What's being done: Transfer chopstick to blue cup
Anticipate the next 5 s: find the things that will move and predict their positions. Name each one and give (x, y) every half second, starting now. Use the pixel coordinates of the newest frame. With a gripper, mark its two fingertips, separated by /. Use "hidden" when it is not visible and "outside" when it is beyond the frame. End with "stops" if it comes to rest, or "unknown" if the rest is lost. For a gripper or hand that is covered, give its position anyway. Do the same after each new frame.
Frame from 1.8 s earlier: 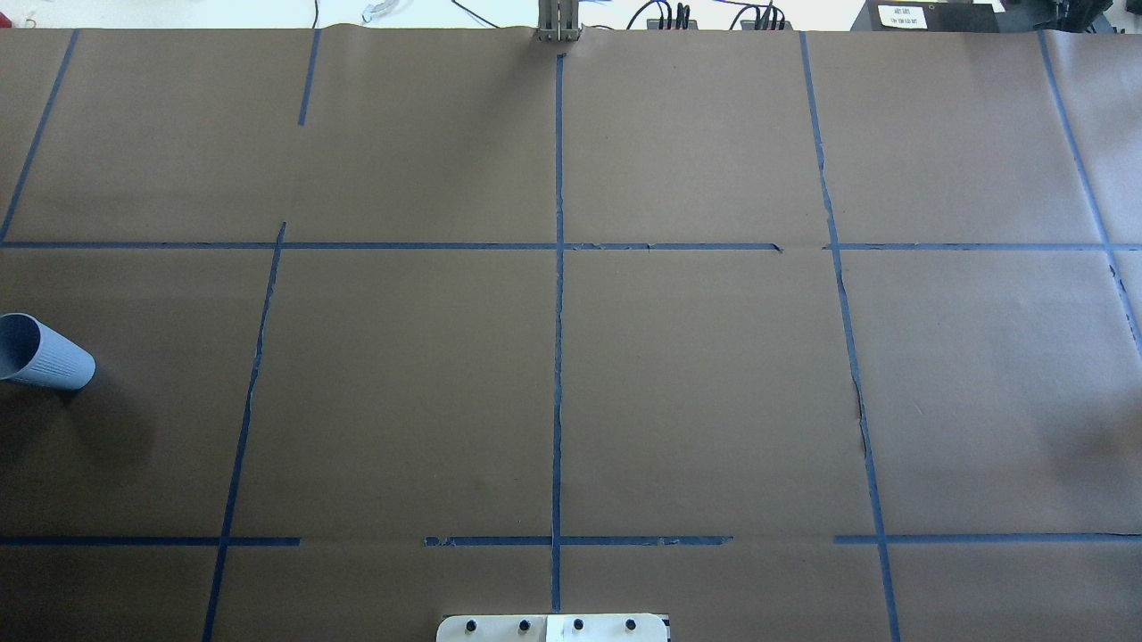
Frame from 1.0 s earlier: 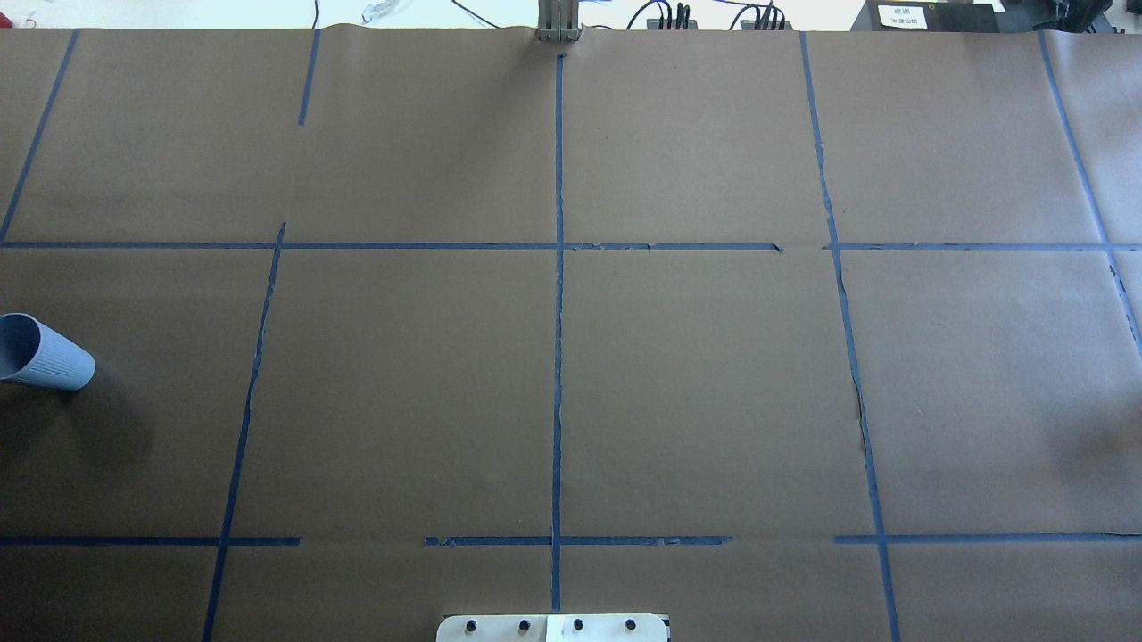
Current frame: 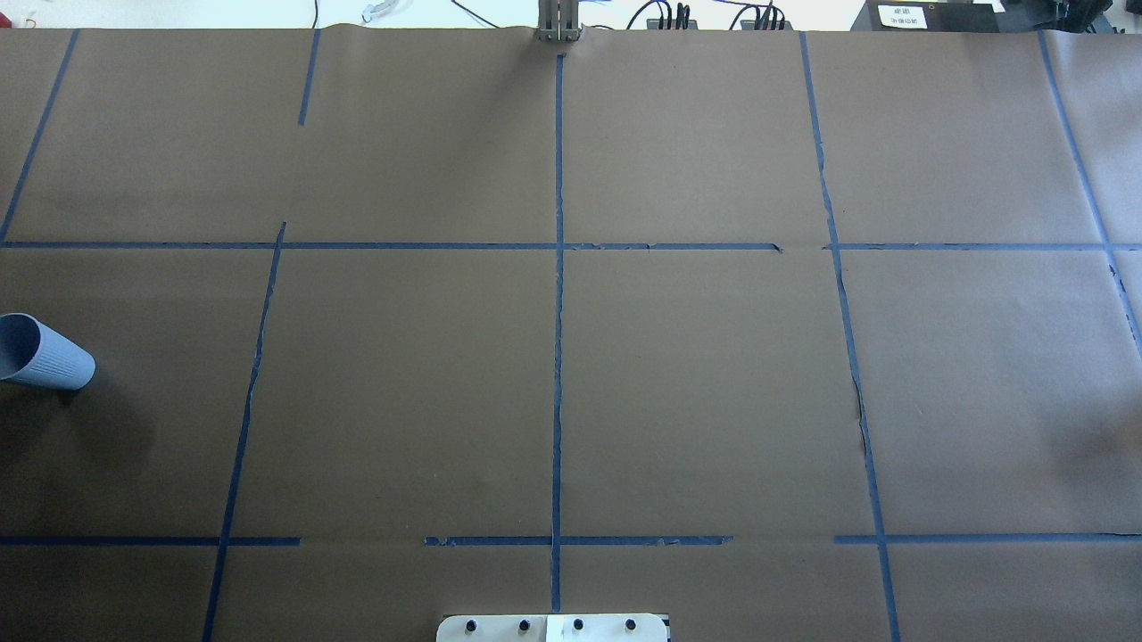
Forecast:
blue cup: (43, 353) (43, 353) (43, 353) (54, 335) (215, 335) (390, 336) (551, 339) (557, 357) stops
robot's left gripper: outside outside outside/(2, 361) (3, 346)/(6, 346) (204, 271)/(207, 270) (472, 321)/(475, 320) (518, 354)/(521, 353) (525, 371)/(528, 370) (508, 380)/(544, 372) (487, 338)/(559, 317) (459, 307)/(530, 282)

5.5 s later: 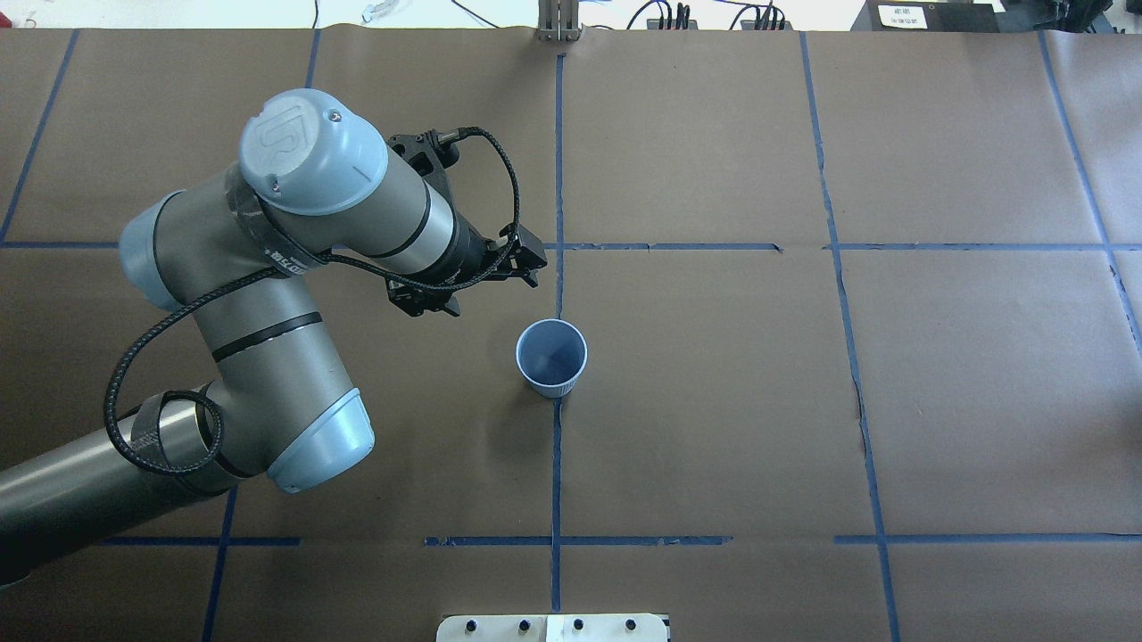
robot's left gripper: (458, 307)/(529, 280) (457, 307)/(528, 280) (457, 304)/(527, 277) (457, 303)/(528, 275) (455, 303)/(526, 275) (452, 305)/(523, 277) (453, 305)/(524, 277) (453, 306)/(524, 278) (444, 303)/(516, 276) (342, 267)/(415, 247) (246, 236)/(319, 221)
robot's right gripper: outside outside outside outside outside outside outside outside outside (1082, 102)/(1085, 105) (778, 162)/(783, 163)

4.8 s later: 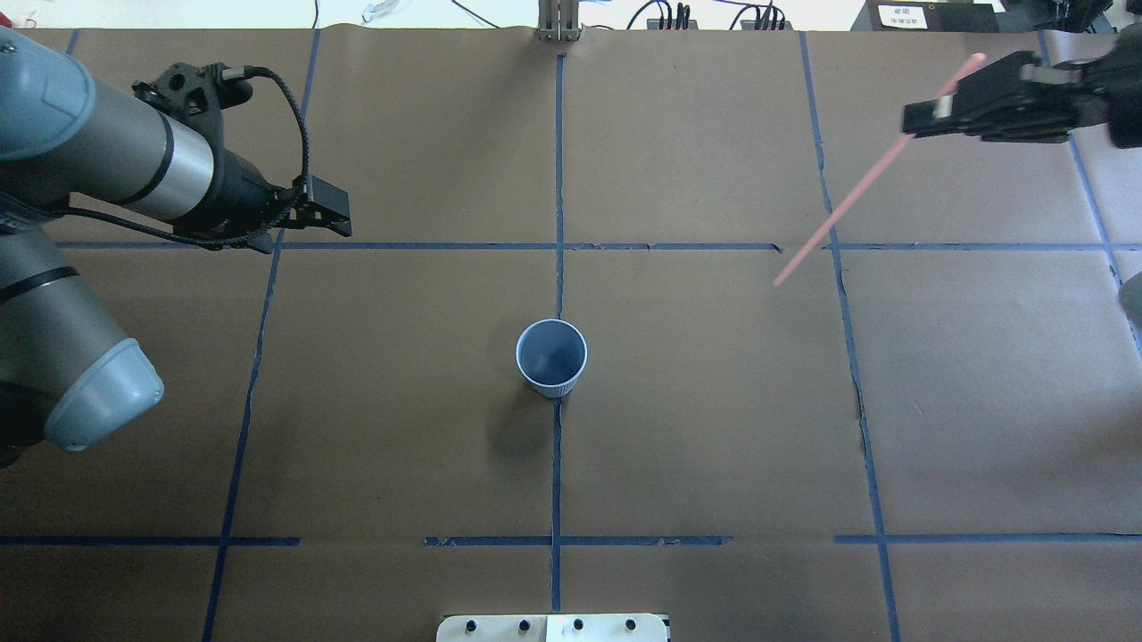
pink chopstick: (878, 169) (675, 247) (587, 300) (588, 317) (581, 342) stops
robot's left gripper: (271, 244)/(344, 228) (242, 233)/(315, 218) (244, 235)/(317, 220) (246, 236)/(318, 221) (249, 234)/(322, 220) (218, 218)/(292, 211) (101, 175)/(176, 189) outside/(31, 146) outside outside outside
robot's right gripper: (890, 125)/(894, 127) (689, 206)/(694, 207) (598, 267)/(604, 267) (603, 280)/(609, 280) (583, 315)/(602, 314) (607, 291)/(680, 287) (847, 224)/(914, 217) (1091, 191)/outside outside outside outside

